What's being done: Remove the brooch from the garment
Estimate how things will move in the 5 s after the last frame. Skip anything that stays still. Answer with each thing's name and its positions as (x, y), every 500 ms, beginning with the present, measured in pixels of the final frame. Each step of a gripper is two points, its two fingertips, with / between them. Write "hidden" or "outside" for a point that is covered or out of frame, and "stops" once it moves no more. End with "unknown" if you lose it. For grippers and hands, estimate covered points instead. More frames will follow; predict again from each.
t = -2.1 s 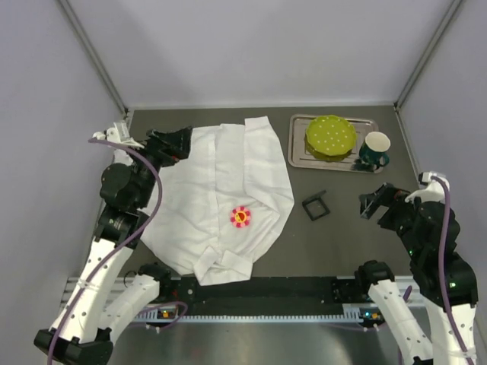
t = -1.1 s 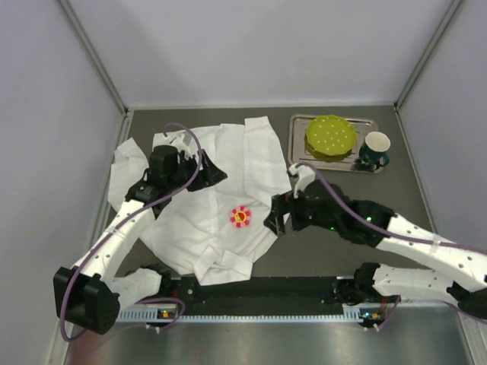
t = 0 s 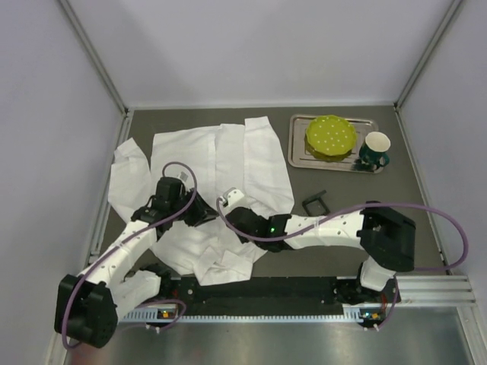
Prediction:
robot's left gripper: (215, 216)/(218, 214) (208, 211)/(212, 208) (208, 211)/(213, 208) (210, 211)/(217, 206) (214, 221)/(223, 214) (223, 220)/(231, 213) (229, 215)/(233, 212) (236, 210)/(236, 210) (242, 207)/(242, 207) (243, 208)/(243, 208) (236, 210)/(242, 206)
robot's right gripper: (237, 228)/(241, 225) (237, 228)/(243, 223) (237, 227)/(245, 221) (239, 222)/(240, 221) (243, 222)/(243, 222) (243, 219)/(243, 219) (245, 220)/(245, 220) (245, 222)/(249, 221) (236, 224)/(253, 216) (241, 217)/(250, 213) (248, 215)/(250, 215)

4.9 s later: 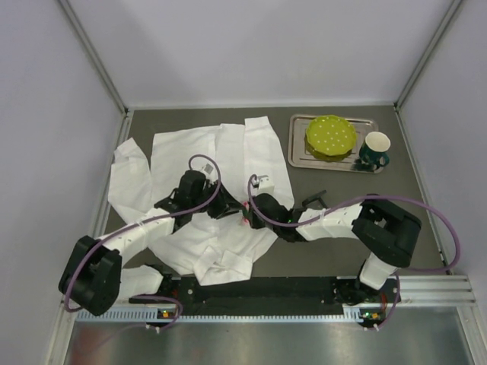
robot's left gripper: (238, 210)/(243, 207) (236, 213)/(237, 212) (240, 217)/(241, 217) (240, 216)/(241, 215) (240, 211)/(245, 209) (241, 211)/(243, 211) (238, 213)/(240, 212) stops

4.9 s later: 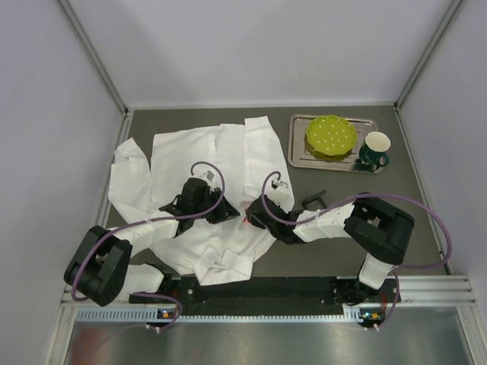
robot's left gripper: (235, 215)/(239, 213) (234, 216)/(240, 214) (234, 213)/(242, 211) (239, 212)/(244, 211) (240, 215)/(246, 215) (243, 212)/(245, 212) (245, 211)/(246, 211) stops

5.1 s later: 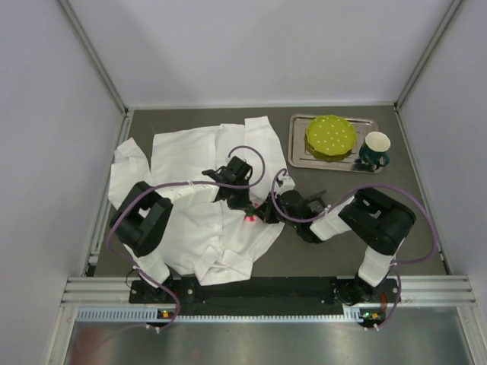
pink flower brooch: (250, 211) (246, 211) (245, 212) (247, 211) (248, 211) (252, 213) (257, 213) (258, 220) (257, 226) stops
robot's left gripper: (247, 209)/(247, 209) (236, 203)/(236, 203) (229, 200)/(233, 199) (236, 211)/(244, 211) (235, 214)/(242, 214) (231, 210)/(239, 209) (230, 209)/(239, 208) (237, 207)/(245, 205) (247, 221)/(251, 220) (252, 227)/(254, 226) (253, 226)/(253, 226)
robot's right gripper: (254, 211)/(254, 211) (251, 212)/(251, 212) (251, 213)/(251, 213) (252, 211)/(252, 211) (253, 208)/(253, 208) (259, 213)/(259, 213) (265, 211)/(265, 211) (265, 217)/(265, 217) (263, 225)/(263, 225) stops

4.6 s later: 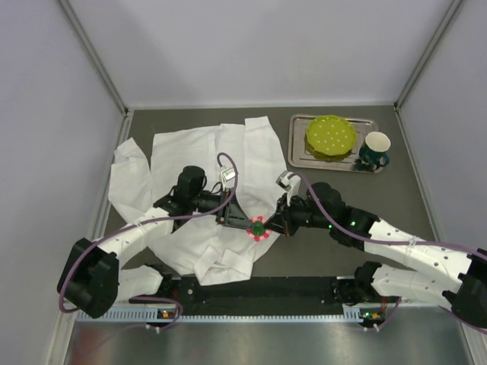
pink flower brooch: (258, 228) (259, 226) (261, 220) (263, 215) (263, 212) (262, 212) (260, 216) stops
robot's left gripper: (252, 227)/(254, 226) (253, 225)/(253, 225) (255, 221)/(255, 221) (257, 215)/(257, 215) (257, 212)/(257, 212) (256, 213)/(256, 213) (256, 213)/(256, 213) (253, 220)/(253, 220) (254, 217)/(254, 217) stops
robot's right gripper: (264, 225)/(264, 225) (264, 222)/(264, 222) (266, 225)/(278, 217) (256, 244)/(269, 233) (244, 243)/(255, 233) (239, 231)/(252, 223) (240, 221)/(256, 214) (243, 220)/(260, 212) (262, 224)/(276, 219) (261, 223)/(268, 221) (261, 223)/(267, 222)

